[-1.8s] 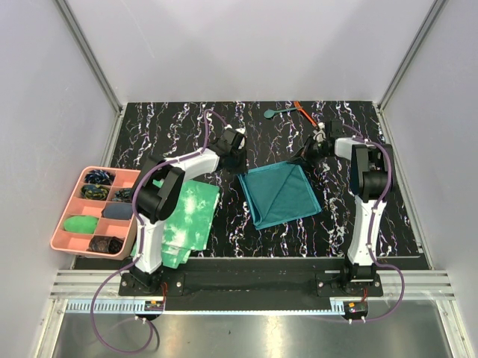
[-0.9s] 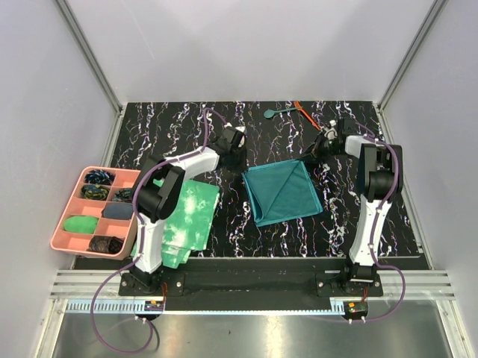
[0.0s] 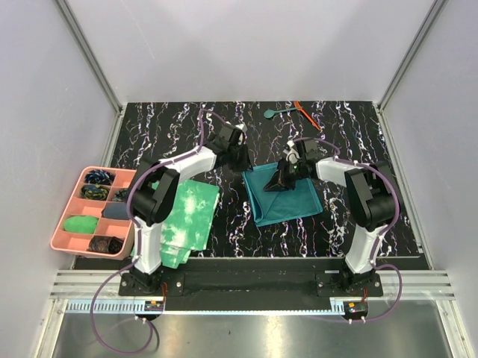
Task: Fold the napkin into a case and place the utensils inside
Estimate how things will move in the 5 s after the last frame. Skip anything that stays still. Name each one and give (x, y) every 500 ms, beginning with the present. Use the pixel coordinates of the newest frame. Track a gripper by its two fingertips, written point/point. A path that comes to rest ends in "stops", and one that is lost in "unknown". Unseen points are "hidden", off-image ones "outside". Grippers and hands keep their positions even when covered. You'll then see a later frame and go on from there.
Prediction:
robot's left gripper: (252, 169)/(252, 169) (252, 174)/(253, 174) (249, 173)/(251, 172) (250, 174)/(252, 173) (249, 176)/(251, 175) (262, 175)/(263, 175) (258, 184)/(259, 184) (257, 181)/(257, 181) (258, 181)/(259, 181) (249, 171)/(254, 169) (237, 167)/(245, 164)
robot's right gripper: (265, 189)/(265, 189) (260, 202)/(260, 202) (261, 203)/(261, 203) (257, 209)/(257, 209) (255, 212)/(255, 212) (256, 208)/(256, 208) (257, 219)/(257, 219) (258, 223)/(258, 223) (257, 212)/(258, 213) (261, 208)/(269, 209) (255, 203)/(269, 202)

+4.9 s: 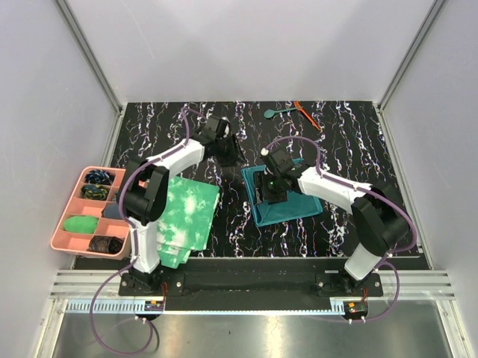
teal cloth napkin: (282, 193) (282, 193) (282, 193) (282, 193) (282, 192) (282, 193) (283, 193) (284, 193) (283, 193) (272, 190) (240, 182)
robot's left gripper: (237, 164)/(245, 161) (241, 178)/(249, 175) (243, 176)/(247, 174) (245, 174)/(245, 174) (246, 174)/(246, 174) (245, 174)/(248, 173) (235, 180)/(245, 176) (239, 183)/(248, 178) (244, 183)/(252, 177) (244, 178)/(244, 178) (219, 130)/(219, 130)
robot's right gripper: (255, 204)/(268, 203) (256, 200)/(270, 199) (254, 204)/(267, 202) (250, 215)/(257, 212) (251, 220)/(259, 217) (255, 216)/(255, 216) (260, 217)/(260, 217) (259, 215)/(259, 215) (259, 212)/(259, 212) (257, 210)/(257, 210) (212, 185)/(212, 185)

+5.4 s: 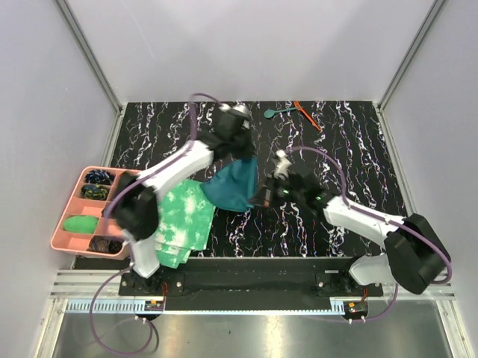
teal cloth napkin: (233, 186) (267, 201) (268, 199) (262, 176) (244, 172) (254, 209) (279, 198) (279, 195) (279, 195) (281, 196) (284, 196)
robot's left gripper: (256, 153)/(256, 153) (297, 178)/(297, 178) (306, 178)/(306, 178) (275, 133)/(275, 133) (222, 125)/(222, 125) (282, 181)/(282, 181) (295, 163)/(317, 164) (253, 142)/(275, 140) (243, 185)/(262, 184) (245, 181)/(264, 180) (245, 181)/(264, 180)
robot's right gripper: (249, 202)/(249, 202) (287, 223)/(287, 223) (298, 225)/(298, 225) (278, 187)/(278, 187) (234, 186)/(234, 186) (277, 228)/(277, 228) (289, 233)/(304, 244) (303, 188)/(321, 196) (303, 209)/(317, 213) (313, 215)/(315, 216) (312, 195)/(321, 198)

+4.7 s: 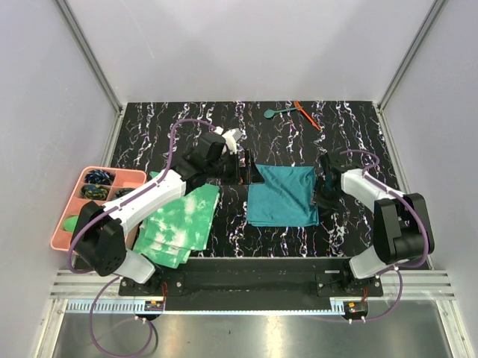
robot's left gripper: (245, 181)/(263, 180) (245, 182)/(263, 181) (236, 186)/(255, 183) (203, 180)/(223, 170) (193, 186)/(214, 175) (193, 187)/(213, 175) (193, 187)/(213, 175) (214, 188)/(231, 177) (236, 176)/(250, 166) (241, 173)/(253, 166) (242, 173)/(254, 169)
robot's right gripper: (312, 210)/(321, 213) (312, 196)/(320, 199) (316, 196)/(326, 199) (264, 180)/(283, 180) (244, 210)/(255, 209) (251, 220)/(261, 219) (258, 221)/(261, 220) (259, 221)/(259, 221) (261, 220)/(261, 220) (269, 210)/(269, 210) (278, 207)/(278, 207)

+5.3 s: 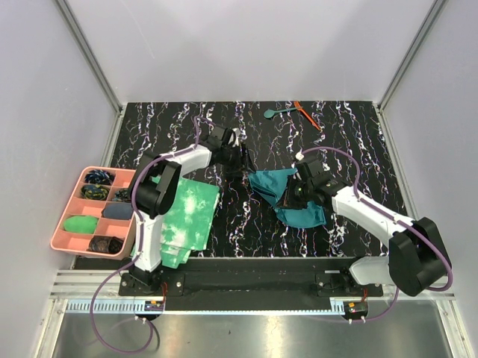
teal cloth napkin: (291, 197) (291, 198) (291, 199) (288, 199) (287, 199) (292, 197) (294, 197) (286, 205) (275, 205) (276, 204) (279, 201)
robot's left gripper: (244, 175)/(255, 172) (249, 177)/(255, 175) (254, 177)/(254, 177) (255, 170)/(255, 170) (253, 169)/(253, 169) (262, 170)/(262, 170) (264, 172)/(264, 172) (252, 176)/(252, 176) (240, 174)/(240, 174) (248, 176)/(248, 176) (255, 177)/(255, 177)
robot's right gripper: (278, 206)/(278, 206) (278, 207)/(278, 207) (276, 220)/(276, 220) (271, 226)/(271, 226) (268, 223)/(268, 223) (281, 222)/(281, 222) (286, 224)/(286, 224) (269, 230)/(269, 230) (255, 229)/(255, 229) (270, 231)/(270, 231) (274, 232)/(274, 232)

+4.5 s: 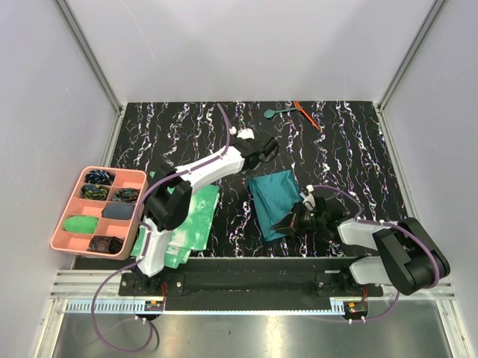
teal cloth napkin: (276, 204) (279, 201) (278, 200) (278, 200) (278, 199) (281, 199) (283, 198) (284, 198) (284, 198) (288, 199) (289, 199)
robot's left gripper: (250, 175)/(250, 175) (255, 175)/(255, 175) (254, 169)/(254, 169) (255, 168)/(255, 168) (258, 167)/(258, 167) (267, 171)/(267, 171) (270, 169)/(270, 169) (272, 169)/(272, 169) (274, 168)/(274, 168) (279, 166)/(279, 166) (281, 167)/(281, 167)
robot's right gripper: (272, 229)/(272, 229) (275, 232)/(275, 233) (276, 210)/(284, 215) (275, 175)/(275, 175) (268, 176)/(268, 176) (265, 177)/(265, 177) (266, 177)/(266, 177) (272, 178)/(272, 178) (278, 180)/(278, 180) (281, 180)/(281, 180) (293, 178)/(293, 178)

